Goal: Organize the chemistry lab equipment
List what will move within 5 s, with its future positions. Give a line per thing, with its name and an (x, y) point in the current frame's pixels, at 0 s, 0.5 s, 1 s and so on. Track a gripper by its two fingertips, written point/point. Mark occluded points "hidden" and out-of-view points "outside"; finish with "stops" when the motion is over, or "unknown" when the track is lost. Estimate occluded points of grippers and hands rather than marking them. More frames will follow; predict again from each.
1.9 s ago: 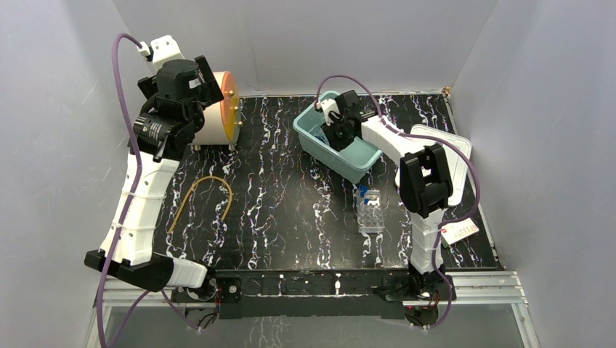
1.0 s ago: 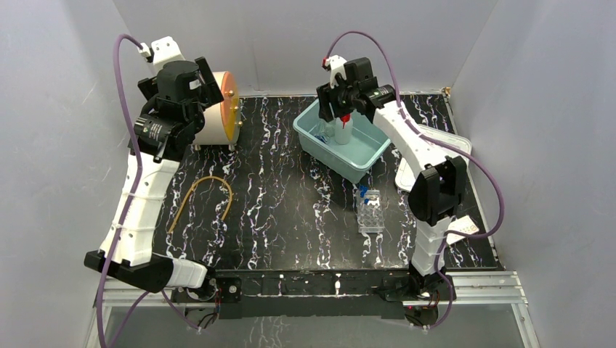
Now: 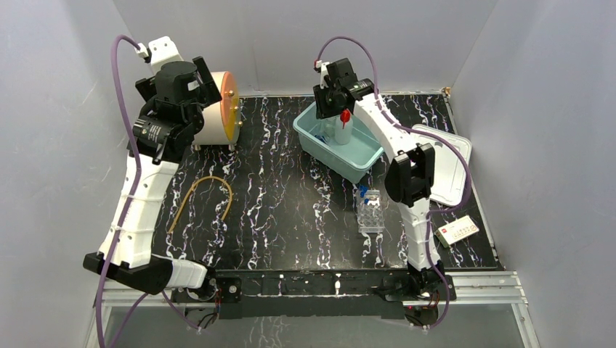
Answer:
tan rubber tube: (202, 190) (202, 190) (202, 190) (202, 190) (202, 190) (202, 190) (202, 190) (204, 194) (218, 188) (238, 181) (250, 179)
robot's left gripper: (168, 99)/(204, 85) (170, 100)/(205, 86) (173, 101)/(208, 87) (173, 102)/(208, 87) (179, 111)/(213, 96) (198, 184)/(225, 169) (221, 192)/(235, 184) (224, 205)/(232, 200) (238, 194)/(240, 194) (261, 175)/(262, 174) (272, 168)/(273, 168)
robot's right gripper: (319, 117)/(324, 115) (333, 141)/(339, 139) (341, 154)/(348, 153) (336, 152)/(343, 150) (328, 128)/(339, 126) (303, 137)/(315, 134) (293, 144)/(304, 141) (292, 146)/(304, 142) (289, 149)/(301, 145) (274, 156)/(288, 154) (260, 154)/(274, 156)

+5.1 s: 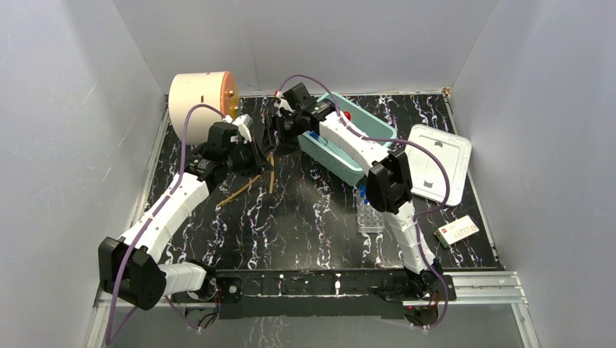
tan rubber tube: (252, 179) (249, 175) (271, 152) (301, 119) (328, 114) (333, 121) (337, 131) stops
robot's left gripper: (272, 168)/(273, 168) (267, 162)/(268, 162) (252, 155)/(271, 151) (239, 140)/(262, 133) (242, 139)/(265, 132) (243, 140)/(267, 134) stops
robot's right gripper: (259, 154)/(273, 156) (261, 161)/(265, 162) (273, 133)/(273, 133) (300, 102)/(300, 102) (327, 96)/(327, 96) (331, 112)/(331, 112) (338, 121)/(338, 121) (338, 119)/(338, 119) (338, 119)/(338, 119) (339, 116)/(342, 114) (330, 122)/(340, 116)

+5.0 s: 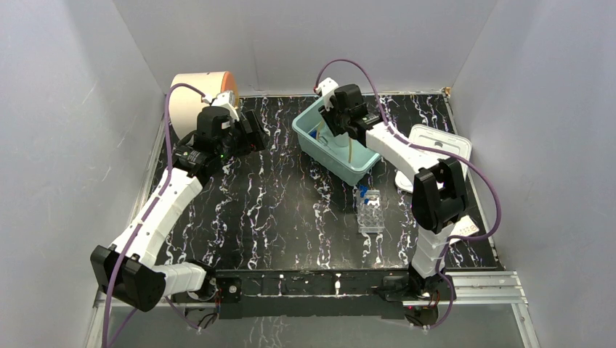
white bin lid: (434, 164) (434, 164) (434, 164) (434, 164) (434, 164) (434, 164) (434, 164) (434, 161) (435, 155) (446, 131) (418, 102)
robot's left gripper: (245, 144)/(269, 137) (247, 144)/(270, 137) (252, 143)/(275, 136) (254, 146)/(277, 140) stops
robot's right gripper: (331, 125)/(339, 120) (355, 99)/(372, 95) (412, 134)/(429, 140) (413, 160)/(428, 168) (415, 150)/(429, 157) (410, 155)/(415, 158) (404, 147)/(409, 150) (404, 150)/(407, 151) (405, 153)/(405, 153) (408, 134)/(408, 134) (418, 109)/(418, 109)

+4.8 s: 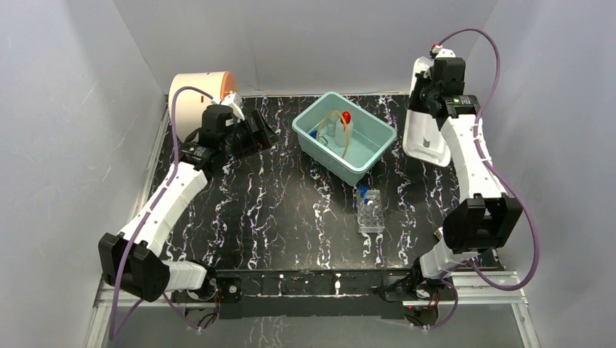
white bin lid: (429, 112) (393, 78) (358, 88) (343, 106) (346, 118) (349, 131) (353, 143) (355, 151) (356, 148) (351, 140) (349, 133)
robot's left gripper: (258, 146)/(279, 138) (262, 139)/(281, 126) (274, 141)/(288, 124) (279, 159)/(294, 141) (285, 155)/(300, 138) (300, 161)/(315, 146) (302, 161)/(316, 145) (303, 161)/(316, 146) (307, 163)/(316, 154) (312, 166)/(318, 161) (319, 164)/(326, 158)
robot's right gripper: (410, 102)/(410, 102) (386, 73)/(386, 73) (354, 78)/(354, 78) (349, 91)/(349, 91) (362, 100)/(362, 100) (378, 111)/(378, 121) (384, 130)/(386, 143) (387, 149)/(391, 162) (389, 150)/(392, 155) (383, 135)/(387, 138) (378, 122)/(383, 124)

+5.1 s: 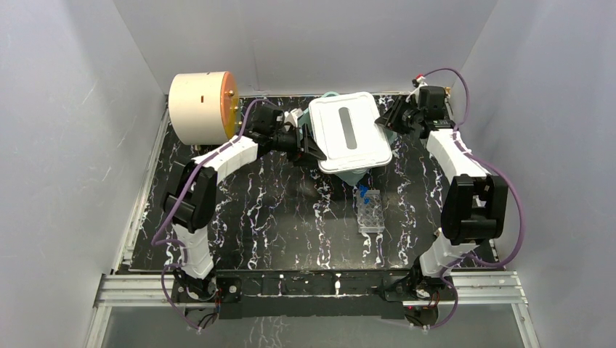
robot's left gripper: (320, 164)/(327, 159) (326, 166)/(335, 161) (317, 163)/(336, 157) (300, 136)/(320, 129) (292, 114)/(312, 107) (294, 108)/(314, 101) (297, 105)/(314, 100) (298, 113)/(307, 111) (294, 120)/(302, 118) (292, 131)/(303, 128) (289, 130)/(304, 126)
robot's right gripper: (377, 121)/(382, 123) (370, 110)/(376, 112) (377, 107)/(391, 113) (386, 141)/(401, 151) (384, 150)/(393, 158) (390, 139)/(396, 142) (397, 131)/(404, 132) (392, 130)/(399, 130) (389, 130)/(397, 130) (390, 131)/(398, 132) (390, 130)/(404, 133)

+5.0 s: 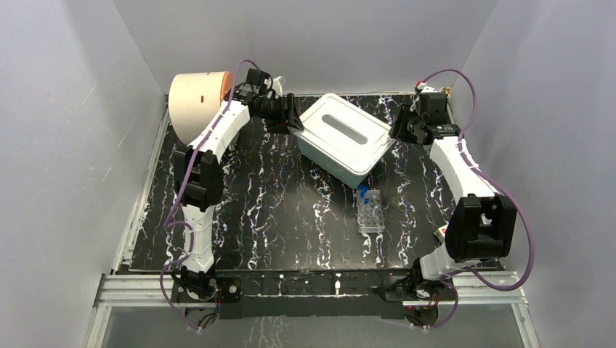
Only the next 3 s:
white bin lid: (343, 133) (343, 133) (343, 131) (339, 124) stops
teal plastic bin: (343, 141) (343, 141) (343, 140) (339, 133) stops
robot's left gripper: (290, 133)/(303, 129) (285, 122)/(300, 118) (280, 132)/(298, 127) (268, 134)/(288, 129) (245, 141)/(272, 134) (215, 150)/(245, 141) (180, 143)/(214, 131)
robot's right gripper: (391, 132)/(403, 135) (385, 140)/(400, 146) (376, 150)/(384, 155) (373, 137)/(379, 140) (382, 120)/(398, 125) (414, 132)/(445, 139) (436, 138)/(469, 147)

